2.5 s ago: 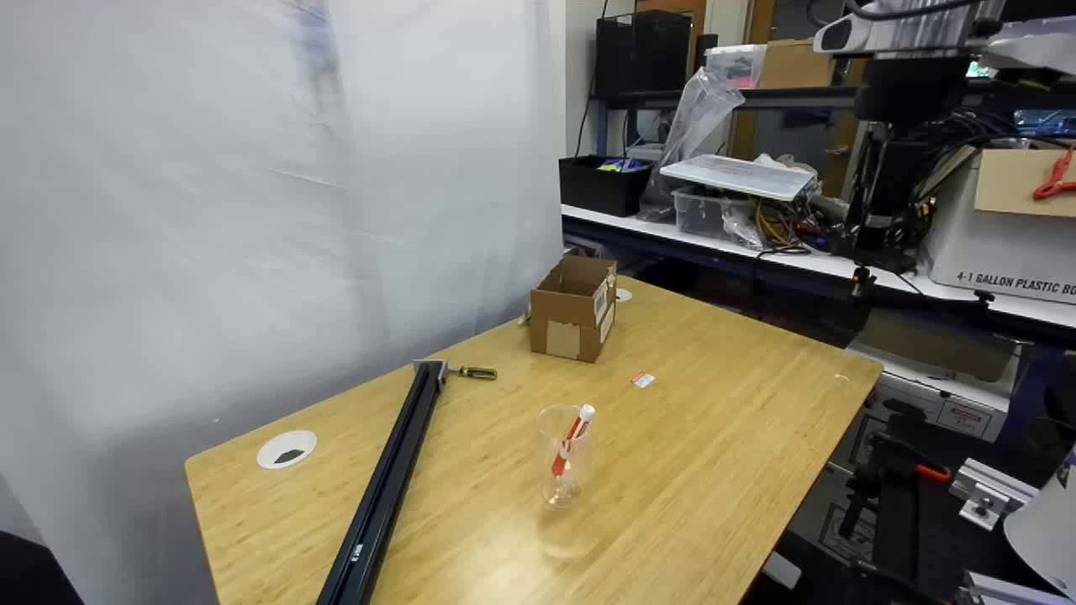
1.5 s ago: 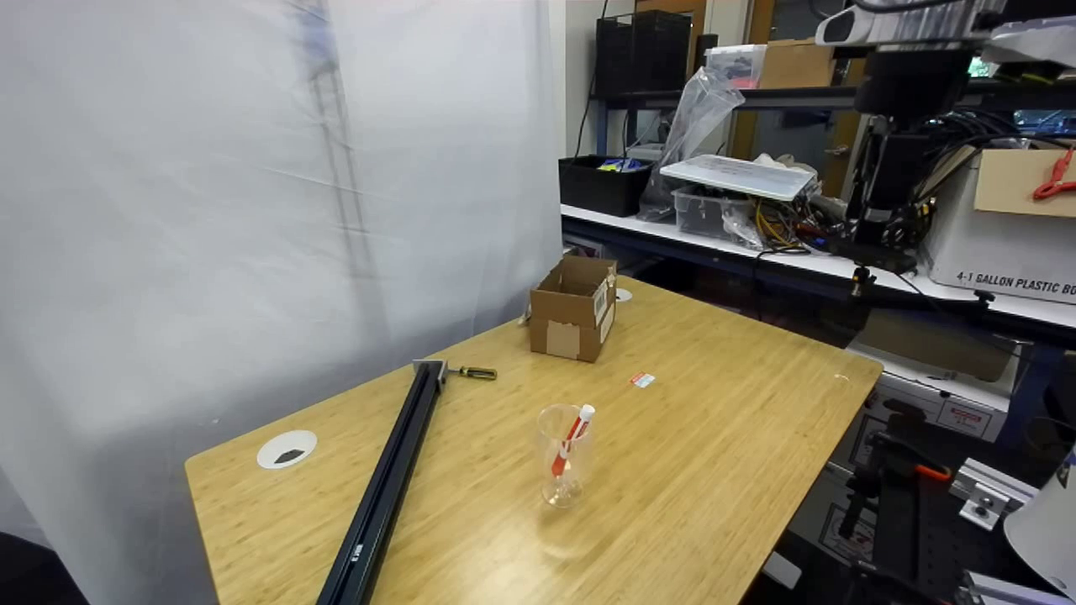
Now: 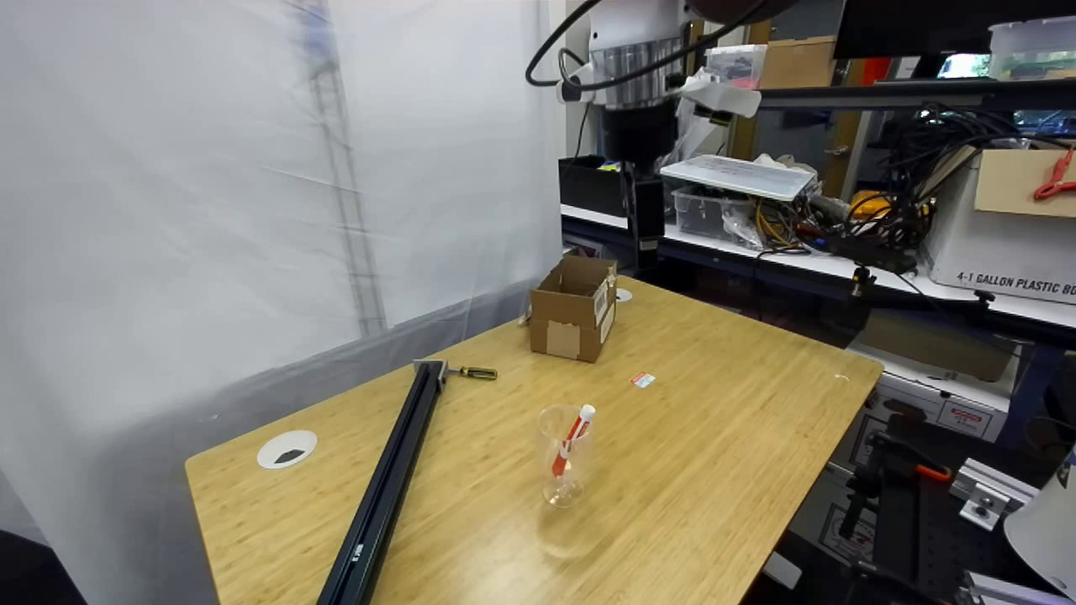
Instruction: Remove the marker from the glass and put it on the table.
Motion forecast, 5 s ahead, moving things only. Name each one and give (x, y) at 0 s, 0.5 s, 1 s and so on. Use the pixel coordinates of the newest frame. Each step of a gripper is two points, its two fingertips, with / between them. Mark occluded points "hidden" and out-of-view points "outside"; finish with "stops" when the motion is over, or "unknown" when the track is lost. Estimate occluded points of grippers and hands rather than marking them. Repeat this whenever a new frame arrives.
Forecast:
gripper: (634, 235)/(645, 264) (634, 266)/(647, 293) (637, 295)/(650, 325) (625, 301)/(639, 334) (623, 303)/(637, 335) (623, 303)/(637, 335) (623, 303)/(637, 335) (623, 303)/(637, 335) (623, 309)/(637, 341) (603, 336)/(616, 370) (579, 355)/(589, 391)

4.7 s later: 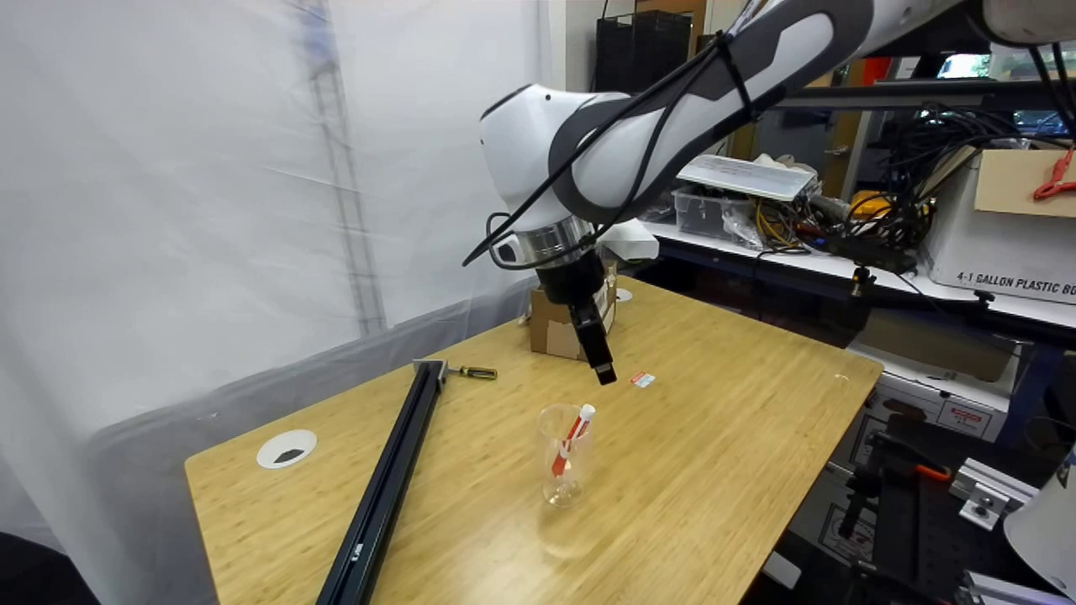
gripper: (594, 343)/(607, 378) (573, 360)/(583, 395) (565, 366)/(572, 400) (563, 369)/(568, 399) (567, 377)/(571, 400) (574, 386)/(578, 410) (572, 391)/(578, 418) (573, 393)/(576, 412) (576, 394)/(580, 417) (586, 402)/(587, 416) (587, 406)/(588, 414)

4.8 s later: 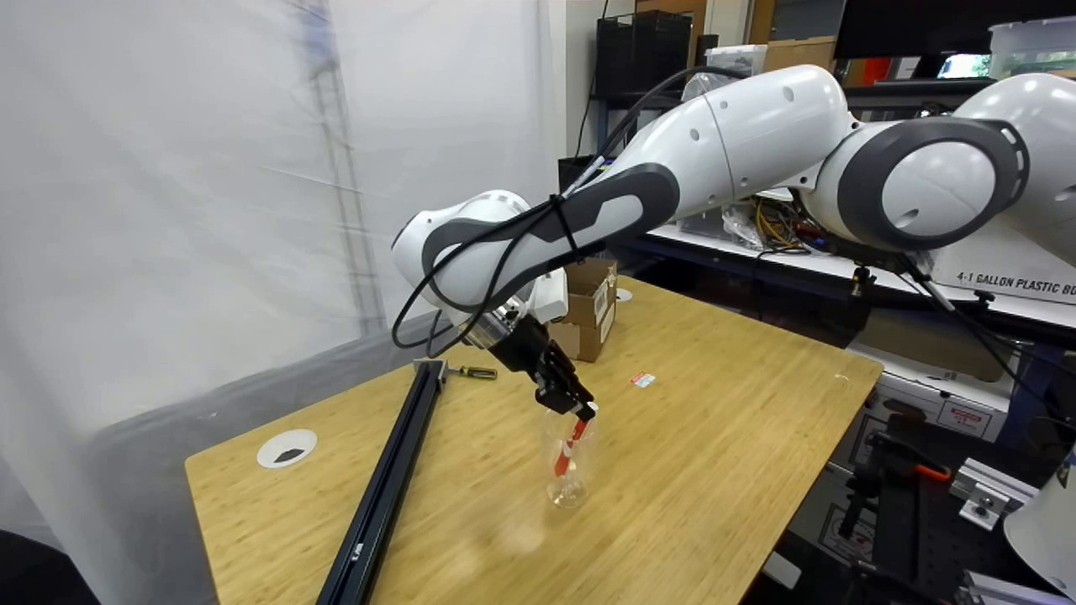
red and white marker: (575, 439) (572, 435) (569, 422) (567, 407) (565, 390) (558, 357) (528, 333) (518, 334) (546, 341) (574, 348) (594, 356)
gripper: (587, 402)/(589, 417) (586, 407)/(587, 416) (580, 399)/(581, 407) (581, 388)/(582, 397) (579, 363)/(580, 371) (581, 328)/(581, 336) (545, 309)/(544, 316) (537, 325)/(534, 331) (557, 335)/(554, 341) (601, 344)/(598, 349) (622, 350)/(619, 355)

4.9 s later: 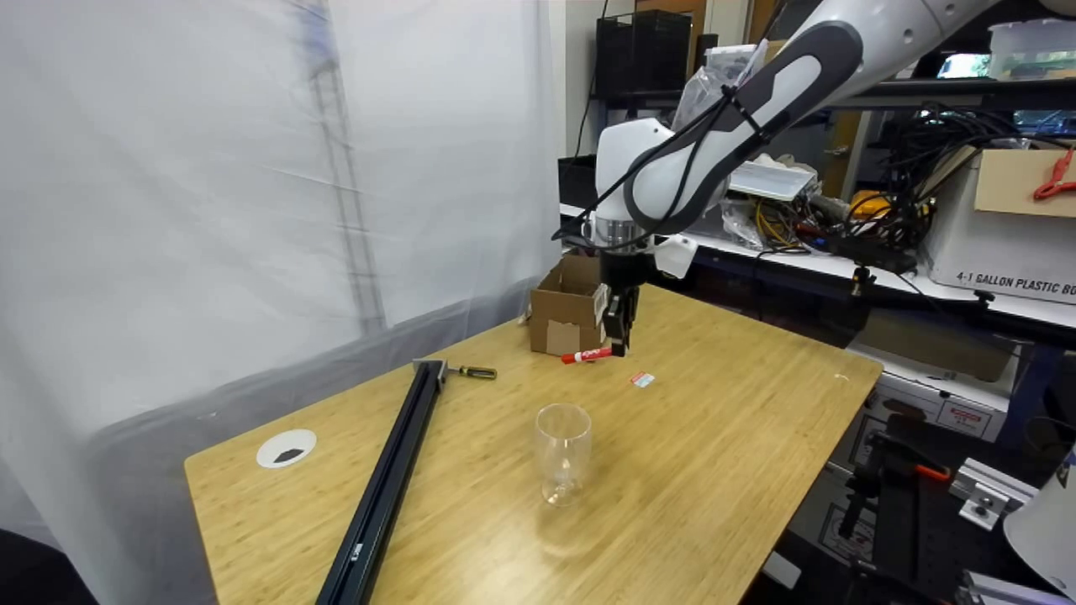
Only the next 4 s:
red and white marker: (594, 355) (600, 364) (604, 383) (595, 393) (588, 399) (589, 414) stops
gripper: (620, 348)/(618, 354) (625, 361)/(623, 366) (629, 379)/(626, 384) (620, 390)/(618, 396) (611, 394)/(608, 399) (609, 398)/(607, 403) (611, 391)/(604, 406) (610, 381)/(600, 403) (607, 378)/(596, 399)

